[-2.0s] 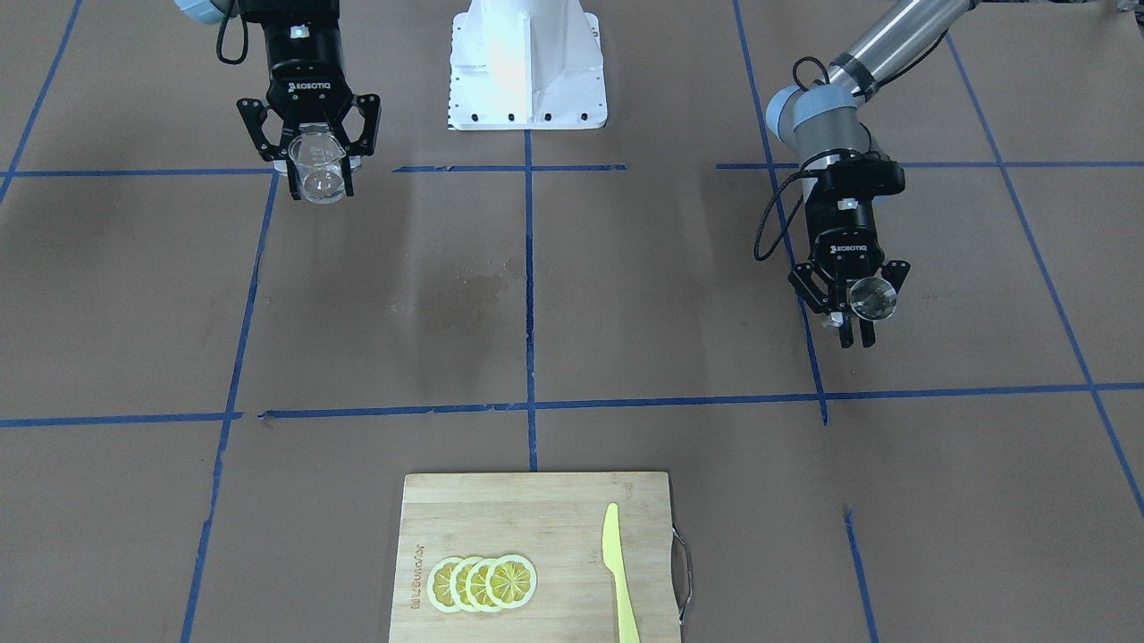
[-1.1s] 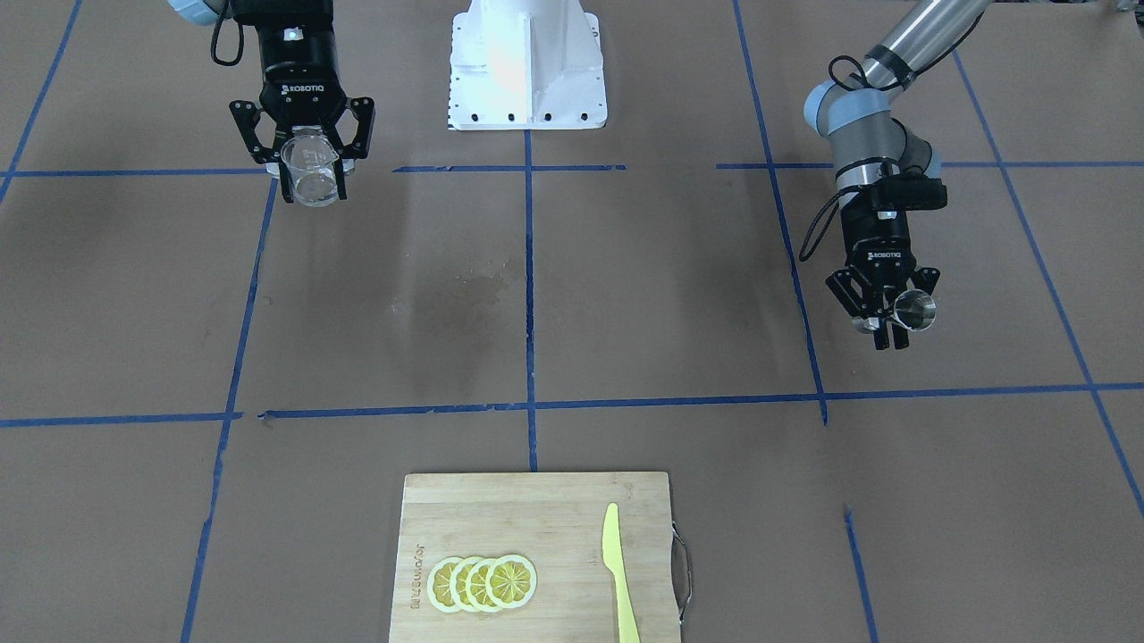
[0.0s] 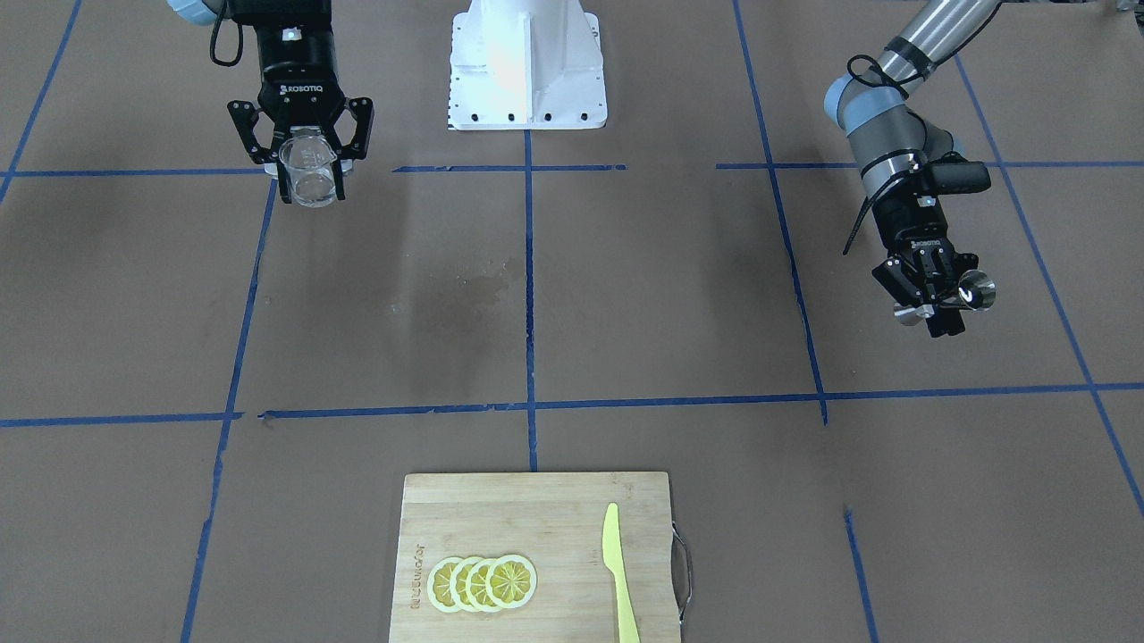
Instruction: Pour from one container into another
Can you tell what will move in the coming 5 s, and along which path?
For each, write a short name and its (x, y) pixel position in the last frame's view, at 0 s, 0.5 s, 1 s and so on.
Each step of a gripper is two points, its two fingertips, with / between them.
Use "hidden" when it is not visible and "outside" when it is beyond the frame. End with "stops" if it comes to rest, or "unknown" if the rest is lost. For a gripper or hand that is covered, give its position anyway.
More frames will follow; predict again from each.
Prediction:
clear glass cup: (309, 171) (309, 171) (309, 171) (309, 172) (308, 172) (308, 173) (305, 174) (303, 176) (299, 177) (290, 181) (269, 189)
steel jigger: (949, 298) (948, 305) (951, 304) (952, 302) (941, 300) (929, 299) (917, 296) (904, 293) (893, 291) stops
robot's left gripper: (956, 334)/(942, 336) (953, 339)/(940, 340) (966, 333)/(953, 335) (964, 335)/(951, 338) (956, 336)/(942, 339) (939, 332)/(927, 335) (917, 325)/(904, 328) (904, 322)/(891, 324) stops
robot's right gripper: (334, 198)/(286, 201) (334, 198)/(286, 201) (334, 199)/(286, 201) (334, 199)/(286, 202) (334, 199)/(286, 202) (333, 200)/(285, 202) (331, 201)/(283, 204) (328, 203)/(280, 205) (325, 204)/(277, 206) (315, 209)/(267, 210) (288, 220)/(242, 220)

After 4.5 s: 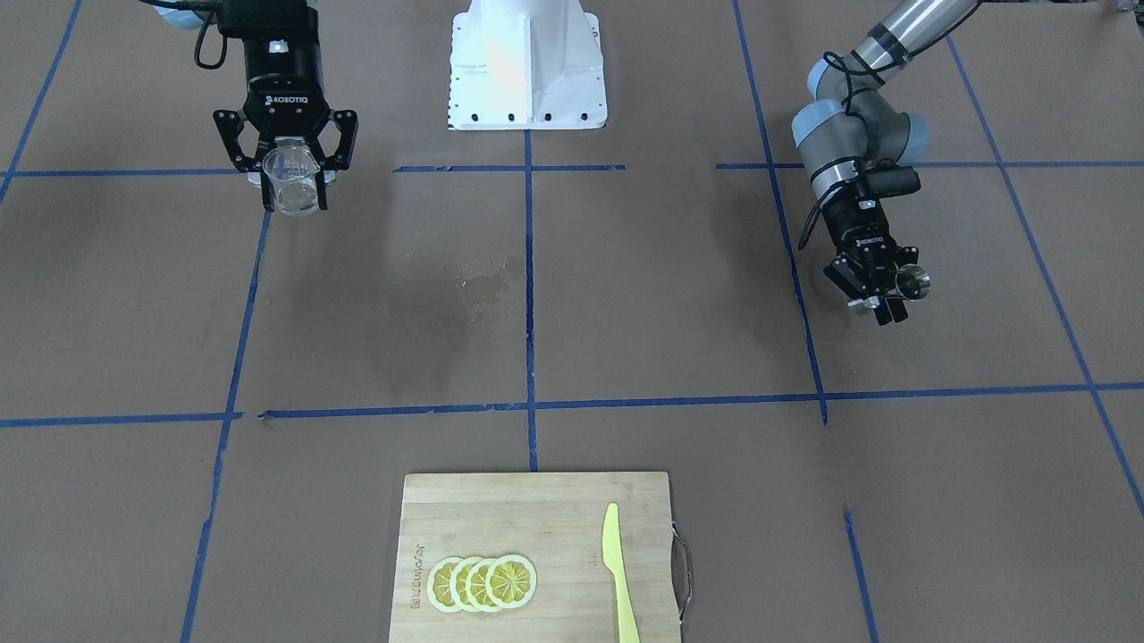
clear glass cup: (291, 180) (271, 188) (255, 194) (247, 197) (243, 200) (240, 202) (240, 202) (228, 210) (209, 224) (206, 232) (205, 240)
robot's left gripper: (901, 321)/(888, 323) (903, 320)/(885, 324) (905, 320)/(882, 324) (911, 316)/(873, 323) (906, 311)/(849, 320) (889, 304)/(833, 311) (906, 286)/(850, 292) (910, 263)/(853, 267) (900, 244)/(843, 245) (892, 226)/(836, 224) (883, 198)/(827, 191)
robot's right gripper: (317, 208)/(270, 209) (290, 219)/(244, 220) (279, 223)/(232, 223) (271, 227)/(225, 226) (265, 232)/(219, 231) (264, 233)/(219, 233) (264, 233)/(219, 233) (259, 242)/(215, 241) (222, 255)/(179, 252) (200, 265)/(161, 261) (207, 267)/(171, 263)

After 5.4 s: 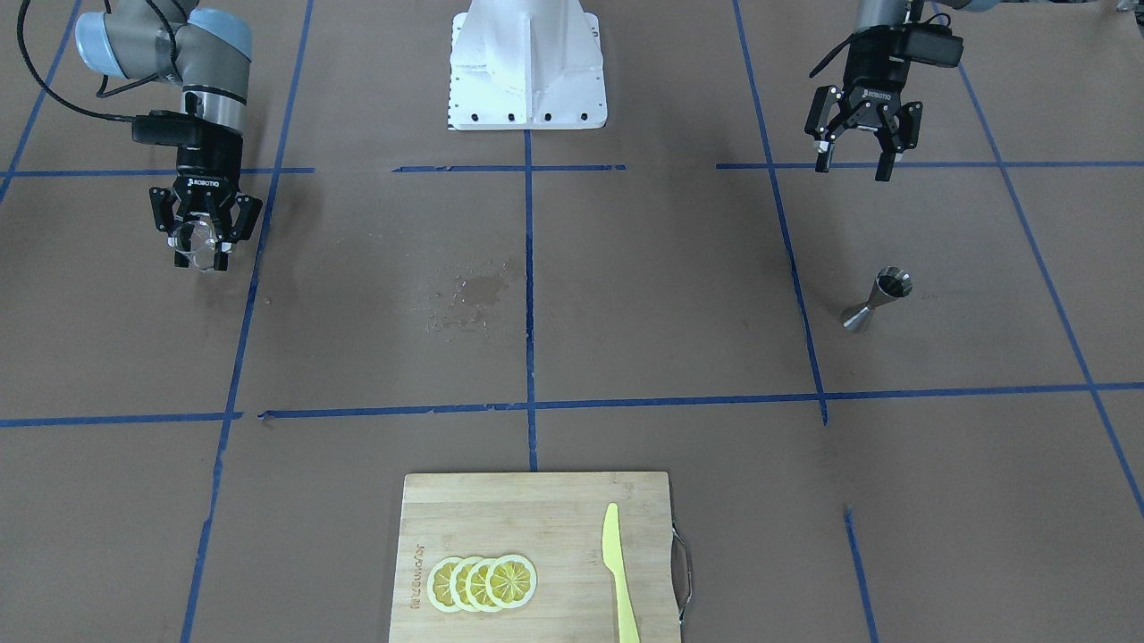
clear glass cup: (204, 246) (217, 257) (224, 266) (219, 269) stops
robot's left gripper: (880, 183)/(823, 175) (877, 180)/(821, 171) (876, 179)/(820, 170) (876, 179)/(820, 170) (874, 178)/(818, 169) (842, 138)/(784, 124) (831, 94)/(766, 81) (797, 117)/(730, 103) (816, 152)/(745, 131) (983, 227)/(900, 203) outside/(1114, 261)
robot's right gripper: (217, 271)/(183, 267) (244, 285)/(212, 282) (239, 290)/(207, 286) (241, 284)/(182, 276) (238, 268)/(176, 261) (233, 236)/(170, 230) (239, 206)/(176, 201) (211, 181)/(142, 180) (109, 185)/(36, 194) outside outside

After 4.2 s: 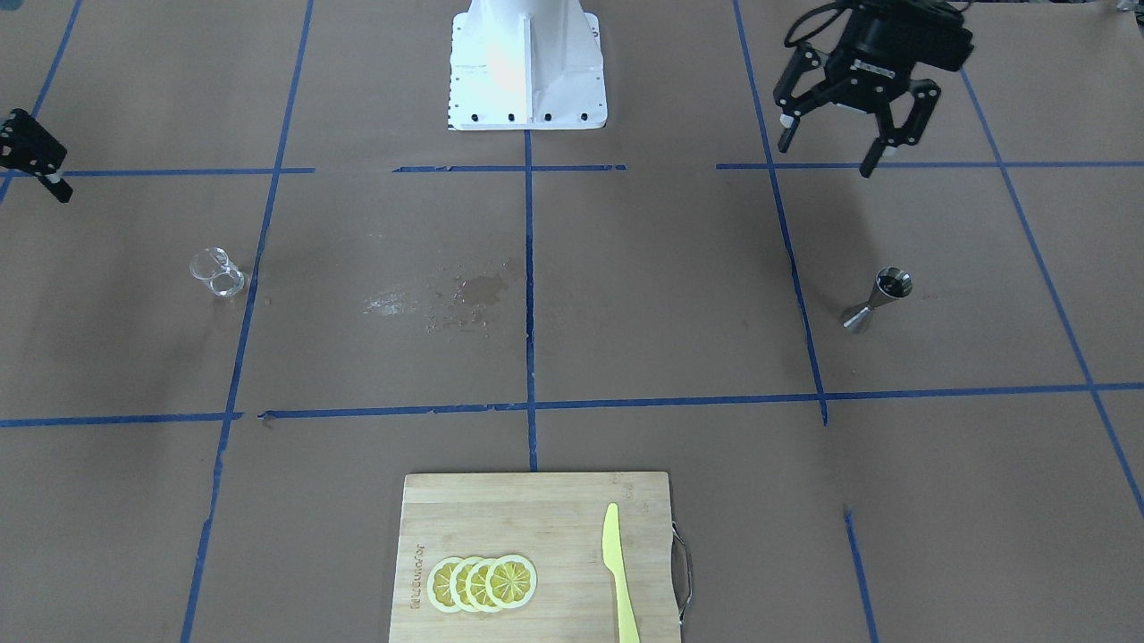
robot's left gripper: (858, 175)/(783, 152) (1068, 255)/(978, 231) outside outside outside outside outside outside outside outside outside
robot's right gripper: (64, 195)/outside outside outside outside outside outside outside outside outside outside outside

